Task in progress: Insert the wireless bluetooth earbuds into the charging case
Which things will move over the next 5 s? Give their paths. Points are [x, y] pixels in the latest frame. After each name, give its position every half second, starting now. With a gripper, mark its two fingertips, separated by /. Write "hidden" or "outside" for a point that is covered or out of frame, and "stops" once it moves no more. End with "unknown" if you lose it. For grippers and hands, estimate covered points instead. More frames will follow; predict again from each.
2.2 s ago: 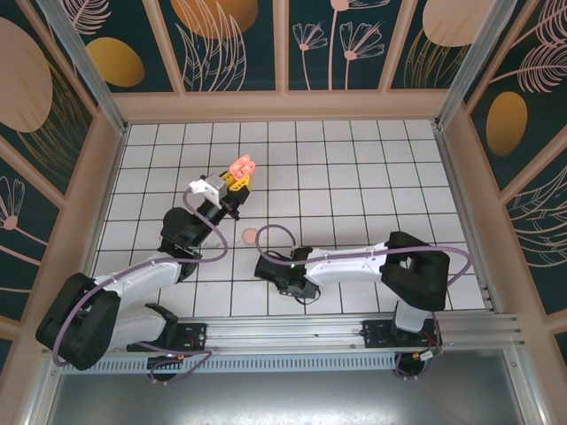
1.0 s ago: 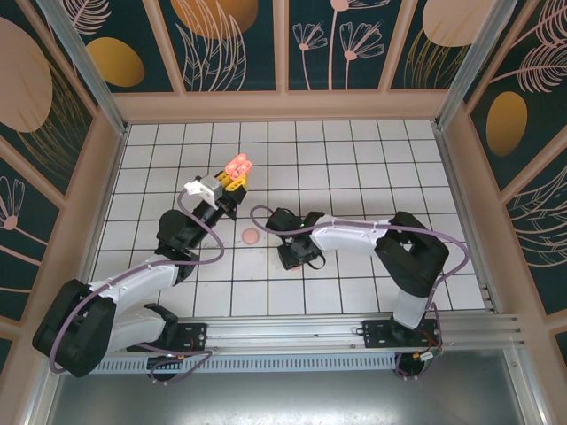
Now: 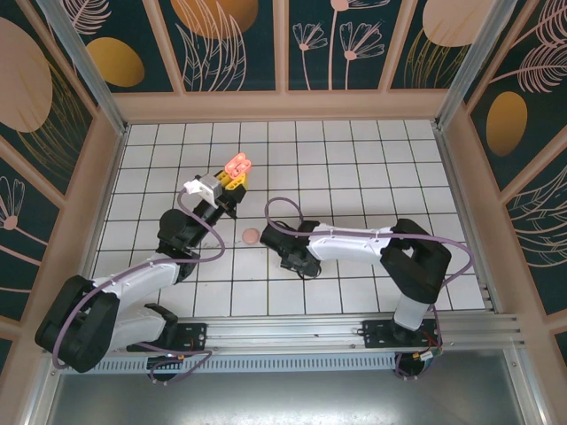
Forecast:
pink earbud charging case: [237, 166] [237, 166] [236, 166] [237, 168] [244, 172] [260, 179] [269, 181] stops
robot's left gripper: [239, 170]/[244, 174] [238, 170]/[243, 173] [237, 170]/[242, 173] [237, 170]/[242, 173] [244, 176]/[249, 180] [262, 183]/[266, 188] [269, 184]/[271, 189] stops
robot's right gripper: [294, 262]/[308, 266] [295, 262]/[308, 265] [295, 261]/[305, 264] [297, 259]/[304, 261] [310, 194]/[317, 196] [290, 150]/[298, 148] [278, 155]/[284, 151] [277, 168]/[282, 165] [277, 168]/[282, 165] [276, 170]/[281, 166] [269, 172]/[273, 169]

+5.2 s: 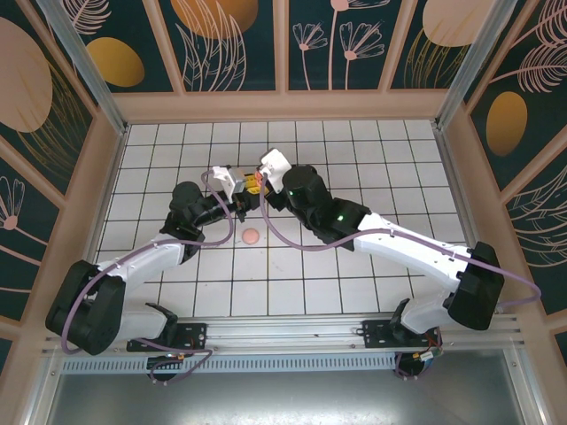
robot's right gripper: [268, 173]/[272, 169] [270, 174]/[279, 167] [266, 180]/[282, 168] [278, 163]/[297, 152] [287, 146]/[304, 142] [285, 168]/[298, 169] [281, 165]/[292, 167] [275, 168]/[284, 169] [272, 164]/[281, 165] [268, 161]/[276, 162] [269, 164]/[276, 164]

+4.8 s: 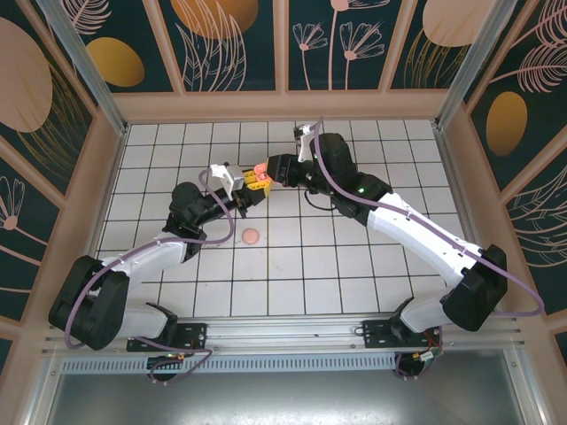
pink earbud charging case: [266, 173] [261, 170] [254, 167] [246, 164] [245, 164] [241, 162] stops
robot's left gripper: [267, 176]/[270, 181] [266, 174]/[269, 178] [254, 171]/[258, 174] [246, 169]/[251, 172] [245, 168]/[249, 171] [242, 166]/[246, 169] stops
robot's right gripper: [268, 163]/[276, 163] [274, 168]/[286, 169] [296, 230]/[309, 233] [280, 267]/[294, 268] [270, 271]/[281, 271] [263, 265]/[275, 263] [272, 261]/[283, 251] [272, 273]/[280, 263] [273, 269]/[278, 264] [291, 254]/[297, 253] [287, 250]/[302, 247]

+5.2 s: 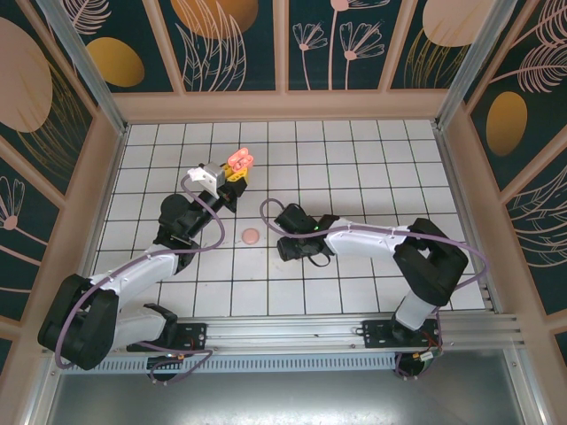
pink earbud charging case: [240, 161] [240, 161] [240, 161] [240, 161] [240, 161] [240, 161] [250, 165] [263, 170] [271, 172] stops
robot's left gripper: [241, 165]/[245, 168] [241, 165]/[245, 168] [241, 165]/[245, 168] [241, 165]/[245, 168] [241, 165]/[245, 168] [241, 165]/[245, 168] [243, 167]/[248, 171] [263, 177]/[266, 182] [273, 175]/[275, 181] stops
robot's right gripper: [286, 250]/[300, 245] [287, 252]/[298, 246] [289, 254]/[298, 249] [288, 254]/[298, 249] [289, 254]/[298, 250] [291, 255]/[298, 252] [291, 225]/[297, 223] [290, 145]/[297, 143] [280, 155]/[286, 152] [279, 160]/[284, 157] [279, 159]/[283, 157]

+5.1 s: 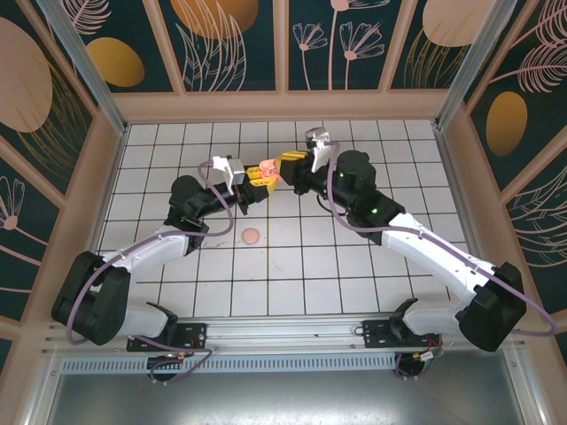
robot's right gripper: [279, 159]/[283, 157] [277, 165]/[282, 163] [273, 163]/[278, 161] [271, 163]/[279, 160] [272, 165]/[287, 160] [273, 165]/[289, 159] [274, 166]/[287, 161] [275, 168]/[290, 162] [274, 173]/[289, 166] [275, 165]/[293, 157] [280, 123]/[291, 122]

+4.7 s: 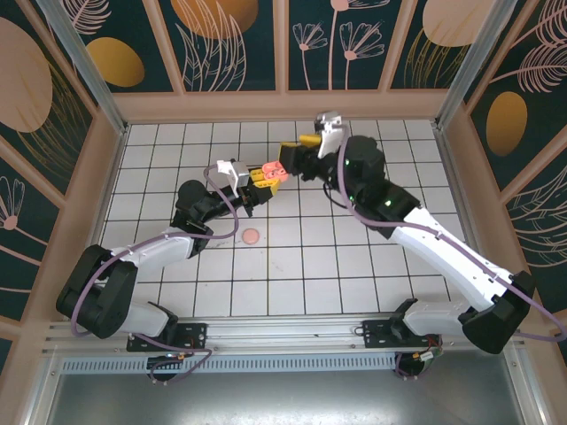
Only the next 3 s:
pink earbud charging case: [275, 172] [277, 179] [280, 187] [284, 197] [287, 213] [288, 217] [288, 218]
robot's left gripper: [276, 175]/[278, 180] [279, 179]/[282, 184] [283, 185]/[285, 190] [285, 190]/[287, 193] [278, 214]/[288, 214] [227, 166]/[255, 170] [163, 206]/[195, 206]
robot's right gripper: [281, 145]/[300, 139] [277, 132]/[280, 132] [283, 175]/[284, 175] [340, 188]/[345, 190] [341, 191]/[358, 198] [375, 168]/[406, 184] [383, 200]/[413, 208]

